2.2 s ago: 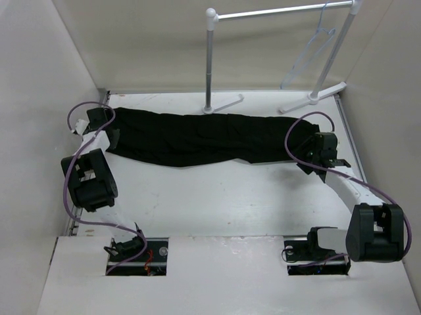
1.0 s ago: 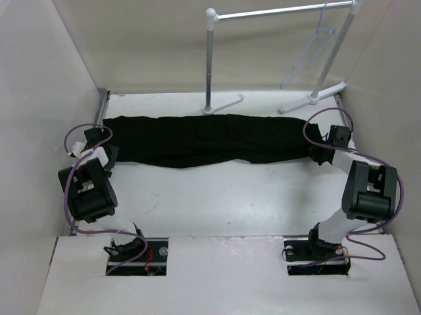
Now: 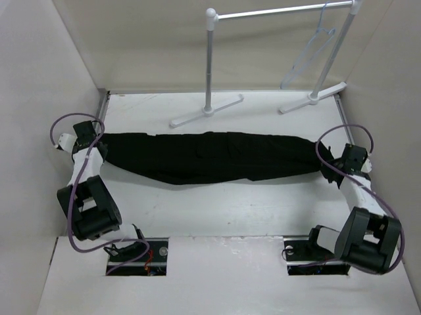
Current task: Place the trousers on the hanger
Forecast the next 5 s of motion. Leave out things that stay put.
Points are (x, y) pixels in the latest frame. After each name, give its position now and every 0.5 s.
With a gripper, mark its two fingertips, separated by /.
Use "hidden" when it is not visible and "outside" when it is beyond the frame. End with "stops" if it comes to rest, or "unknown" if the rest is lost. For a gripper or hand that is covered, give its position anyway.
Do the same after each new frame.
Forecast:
black trousers: (212, 157) (216, 169) (217, 174) (215, 174) (214, 174) (214, 174) (219, 173) (244, 174) (240, 173) (222, 173) (194, 175)
robot's left gripper: (100, 158)/(100, 157) (95, 185)/(100, 173) (107, 154)/(115, 142) (140, 156)/(148, 145) (150, 162)/(159, 151) (167, 170)/(178, 162) (166, 170)/(178, 161) (182, 152)/(195, 145) (140, 155)/(153, 143) (113, 180)/(122, 164) (118, 173)/(129, 159)
robot's right gripper: (322, 168)/(322, 168) (327, 189)/(327, 189) (328, 189)/(328, 189) (300, 151)/(310, 164) (335, 173)/(341, 189) (324, 181)/(329, 198) (332, 175)/(332, 178) (368, 131)/(369, 133) (279, 112)/(281, 113) (155, 131)/(165, 132) (179, 163)/(186, 163)

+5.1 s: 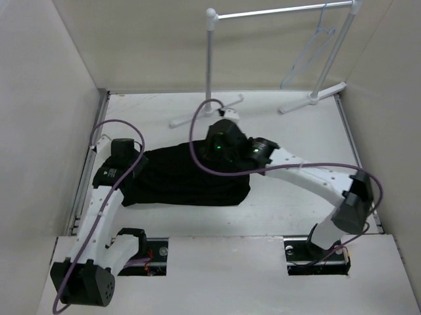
black trousers: (187, 175) (185, 174) (180, 171) (167, 177) (165, 179) (196, 177) (204, 177) (203, 178) (201, 179) (199, 178) (197, 177)
robot's left gripper: (128, 173)/(139, 160) (136, 182)/(145, 170) (137, 152)/(138, 150) (108, 206)/(108, 204) (112, 212)/(113, 210) (143, 188)/(144, 186) (135, 187)/(141, 176) (168, 172)/(176, 164) (156, 168)/(164, 158) (179, 185)/(190, 178) (173, 194)/(183, 186)
robot's right gripper: (199, 151)/(202, 151) (224, 174)/(237, 175) (229, 170)/(242, 173) (220, 170)/(237, 173) (209, 170)/(210, 170) (255, 172)/(256, 173) (263, 174)/(266, 176) (252, 196)/(253, 196) (253, 184)/(259, 188) (243, 150)/(244, 151) (238, 141)/(245, 147)

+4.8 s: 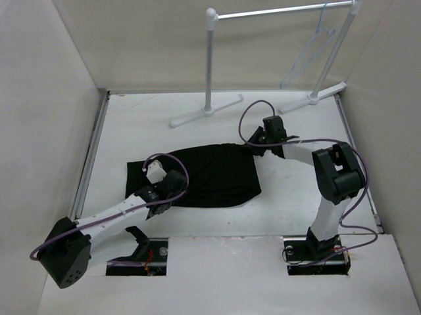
light blue wire hanger: (310, 50) (310, 50) (310, 50) (310, 50) (310, 50) (310, 50) (308, 50) (306, 47) (299, 68) (275, 129) (275, 144)
robot's left gripper: (174, 195)/(184, 188) (191, 171)/(194, 169) (180, 169)/(183, 166) (213, 148)/(215, 146) (221, 155)/(225, 155) (206, 157)/(212, 156) (209, 160)/(215, 159) (206, 159)/(217, 157) (215, 128)/(229, 126) (254, 117)/(266, 116) (274, 139)/(283, 139)
robot's right gripper: (241, 148)/(243, 149) (245, 146)/(247, 147) (251, 191)/(252, 191) (263, 167)/(264, 168) (297, 69)/(302, 74) (296, 56)/(305, 63) (290, 62)/(291, 63) (289, 53)/(289, 53) (284, 82)/(285, 82) (264, 147)/(264, 147) (265, 161)/(265, 161)

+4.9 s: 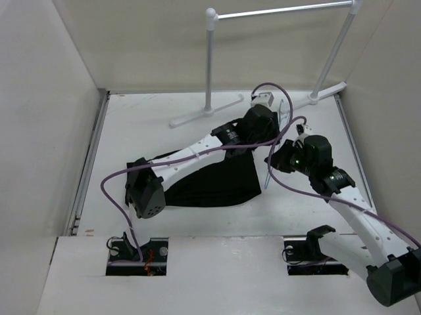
black trousers: (199, 177) (199, 177) (199, 177) (199, 177) (199, 177) (200, 177) (220, 175) (224, 174) (227, 176) (227, 172) (226, 169)
light blue wire hanger: (276, 142) (274, 157) (267, 170) (261, 173) (259, 171) (253, 170) (225, 167) (212, 168) (223, 161) (228, 154) (231, 147)
robot's left gripper: (271, 136)/(280, 136) (276, 141)/(278, 141) (261, 158)/(263, 158) (251, 163)/(252, 163) (247, 163)/(249, 162) (239, 164)/(240, 164) (211, 163)/(212, 163) (203, 161)/(205, 161) (225, 156)/(226, 156) (230, 142)/(232, 142) (233, 135)/(235, 135)
robot's right gripper: (265, 159)/(265, 159) (265, 167)/(265, 167) (277, 174)/(278, 175) (260, 163)/(265, 166) (250, 163)/(257, 167) (253, 160)/(253, 160) (272, 158)/(272, 158) (276, 161)/(276, 161) (268, 151)/(271, 153) (226, 173)/(234, 171) (221, 159)/(223, 159)

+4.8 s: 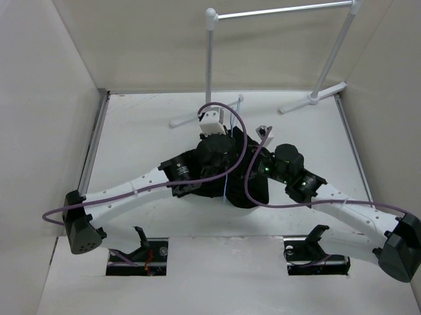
black trousers: (227, 169) (225, 167) (225, 159) (225, 168) (235, 151) (257, 106) (278, 83) (284, 81) (288, 90) (293, 93) (292, 91)
light blue wire hanger: (231, 149) (232, 142) (229, 132) (230, 134) (243, 110) (268, 65) (291, 44) (298, 42) (303, 46) (308, 52) (306, 55)
robot's left gripper: (232, 139)/(234, 139) (234, 132)/(236, 131) (233, 117)/(235, 117) (233, 117)/(237, 117) (219, 103)/(230, 99) (190, 106)/(201, 102) (184, 129)/(195, 125) (183, 130)/(193, 124) (183, 133)/(193, 127) (184, 136)/(195, 130) (176, 140)/(197, 127)
robot's right gripper: (222, 166)/(226, 164) (222, 155)/(222, 155) (221, 157)/(224, 156) (220, 154)/(220, 154) (234, 140)/(234, 140) (259, 78)/(259, 78) (281, 53)/(281, 53) (288, 54)/(288, 54) (292, 65)/(292, 65) (298, 64)/(305, 66) (313, 54)/(330, 62)

